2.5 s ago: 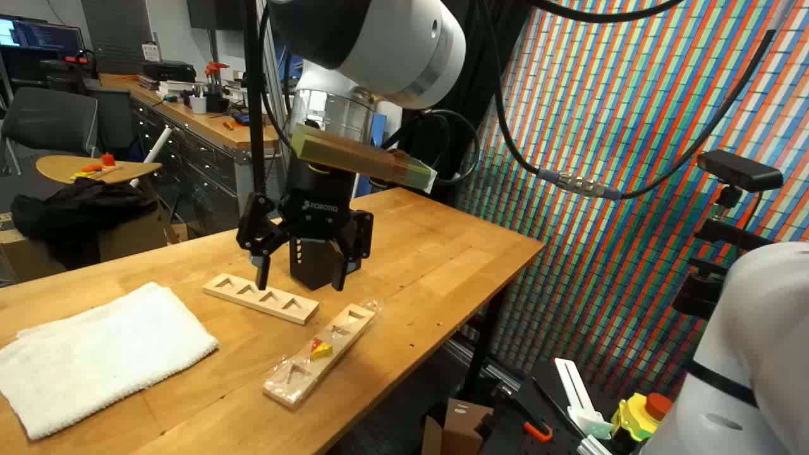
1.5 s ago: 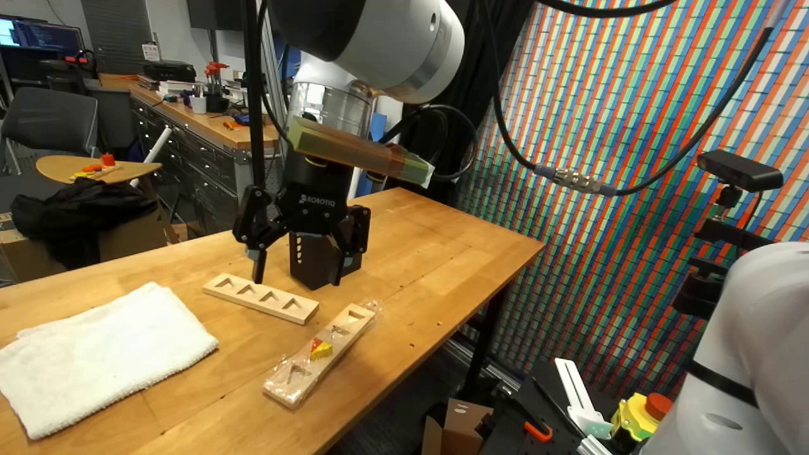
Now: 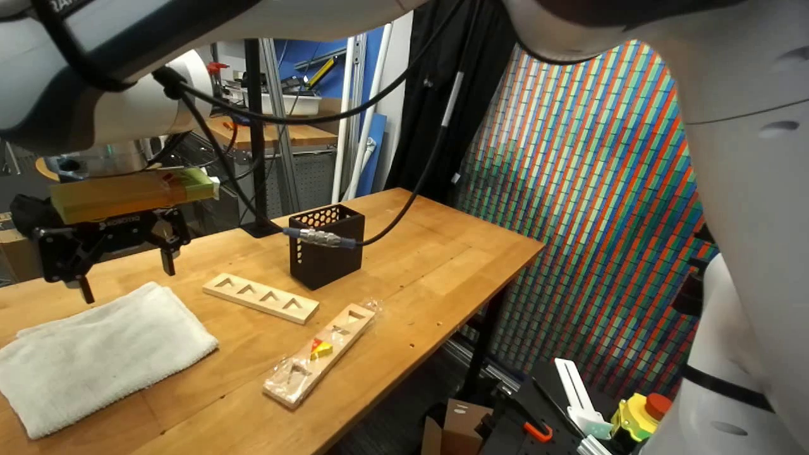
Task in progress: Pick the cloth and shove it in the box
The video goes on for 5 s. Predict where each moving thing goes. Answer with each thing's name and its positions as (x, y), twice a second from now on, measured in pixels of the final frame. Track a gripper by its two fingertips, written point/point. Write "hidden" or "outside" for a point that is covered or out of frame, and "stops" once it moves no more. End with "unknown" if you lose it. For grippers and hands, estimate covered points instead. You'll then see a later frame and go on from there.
white cloth: (99, 356) (97, 359) (96, 362) (90, 365) (84, 360) (126, 310) (203, 243) (286, 182) (306, 197) (326, 212) (331, 220)
gripper: (168, 272)/(94, 297) (152, 301)/(84, 329) (153, 325)/(93, 353) (117, 346)/(91, 358) (90, 350)/(90, 350) (113, 302)/(112, 302) (194, 221)/(194, 221) (281, 175)/(280, 175) (313, 189)/(313, 189) (324, 214)/(324, 214) (321, 226)/(320, 226)

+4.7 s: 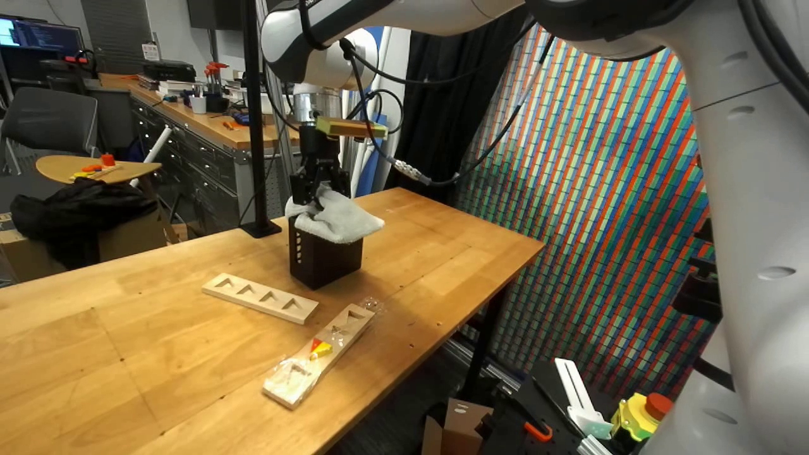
gripper: (325, 218)/(325, 218) (318, 233)/(318, 233) (319, 243)/(318, 243) (324, 240)/(313, 240) (332, 226)/(304, 226) (336, 216)/(304, 219) (340, 192)/(310, 195) (320, 193)/(307, 194) (307, 199)/(307, 199) (310, 211)/(310, 211) (318, 229)/(317, 229)

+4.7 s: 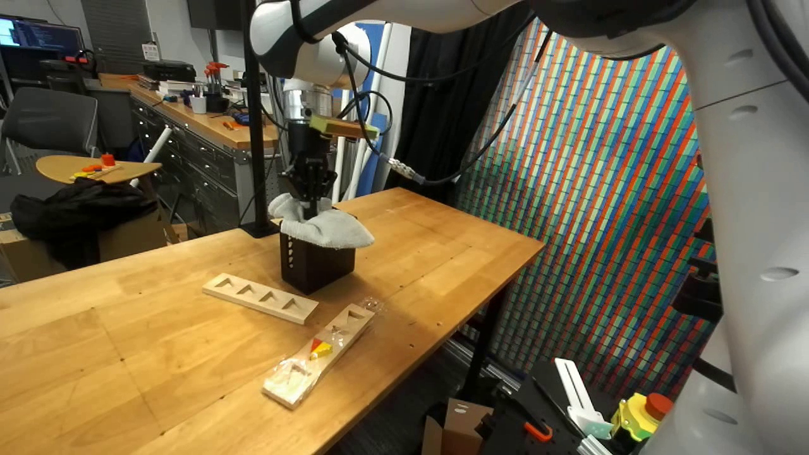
gripper: (313, 219)/(312, 219) (321, 238)/(321, 238) (321, 241)/(321, 241) (321, 235)/(321, 235) (332, 206)/(332, 206) (343, 205)/(343, 205) (350, 214)/(350, 214) (358, 224)/(358, 224) (361, 243)/(360, 243) (359, 239)/(358, 239) (353, 217)/(353, 217)

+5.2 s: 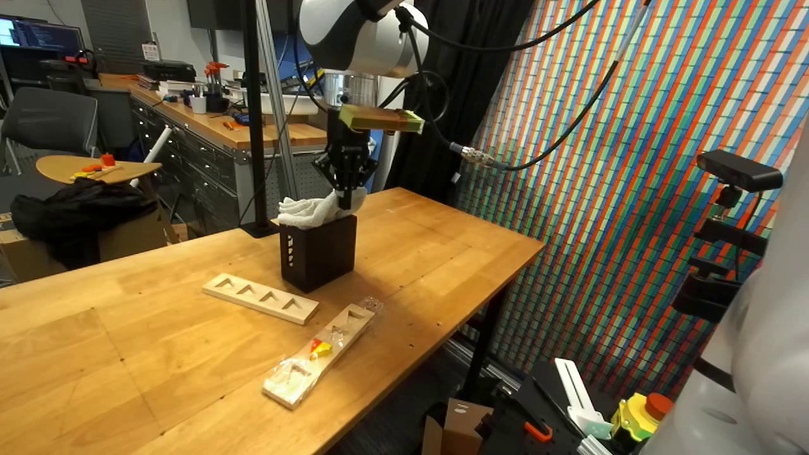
white cloth: (320, 214) (317, 213) (314, 217) (313, 222) (310, 230) (306, 238) stops
gripper: (346, 208)/(346, 208) (328, 212)/(328, 212) (321, 218)/(321, 219) (317, 226)/(317, 226) (315, 265)/(315, 265) (313, 267)/(313, 267) (310, 227)/(310, 227) (309, 208)/(308, 208) (298, 210)/(298, 210) (292, 216)/(291, 216) (290, 220)/(290, 220)

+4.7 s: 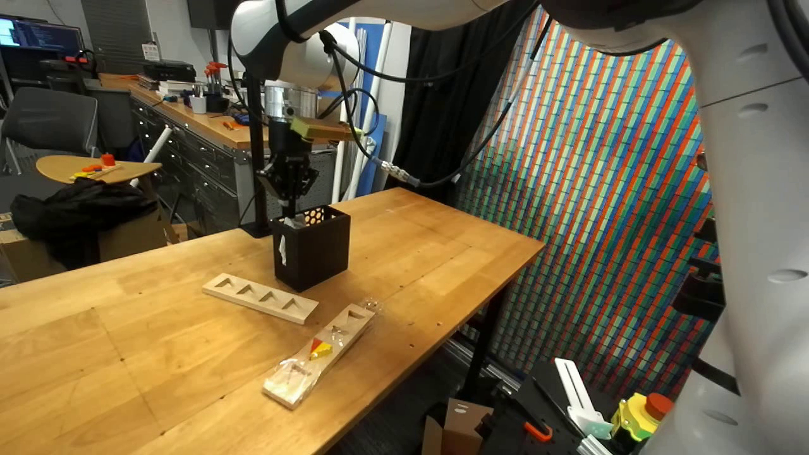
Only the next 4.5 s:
gripper: (291, 217)/(290, 218) (293, 224)/(292, 224) (301, 230)/(300, 230) (305, 236)/(304, 236) (305, 234)/(304, 234) (304, 237)/(304, 237) (304, 245)/(304, 245) (304, 245)/(304, 245) (301, 233)/(300, 233) (302, 207)/(302, 207)

